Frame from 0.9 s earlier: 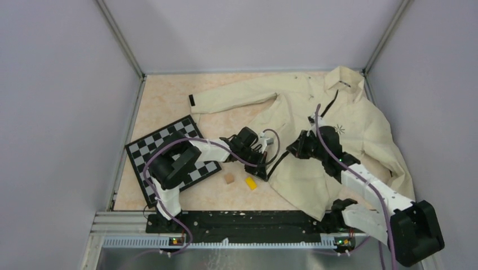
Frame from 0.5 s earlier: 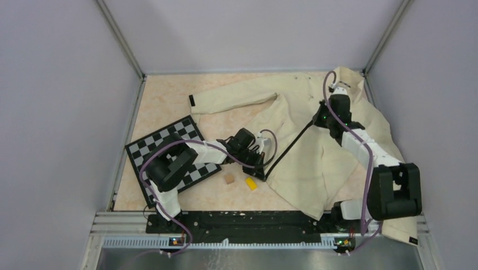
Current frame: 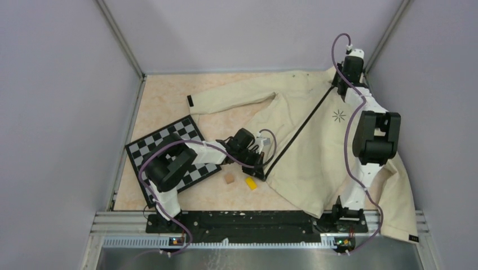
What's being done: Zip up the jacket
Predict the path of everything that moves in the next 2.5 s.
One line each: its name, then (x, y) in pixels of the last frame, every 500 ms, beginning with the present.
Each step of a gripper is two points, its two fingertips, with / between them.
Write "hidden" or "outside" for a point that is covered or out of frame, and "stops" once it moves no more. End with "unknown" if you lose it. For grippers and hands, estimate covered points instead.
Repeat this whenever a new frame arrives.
black zipper slider: (333, 86) (338, 76) (339, 78) hidden (339, 78) (339, 78)
robot's left gripper: (264, 180)/(264, 180) (264, 179)/(264, 179) (261, 176)/(269, 179) (258, 156)/(270, 164) (237, 117)/(252, 134) (172, 85)/(193, 110)
robot's right gripper: (338, 79)/(338, 79) (344, 66)/(344, 66) (331, 69)/(345, 71) (303, 84)/(323, 87) (320, 99)/(341, 95) (369, 102)/(399, 100)

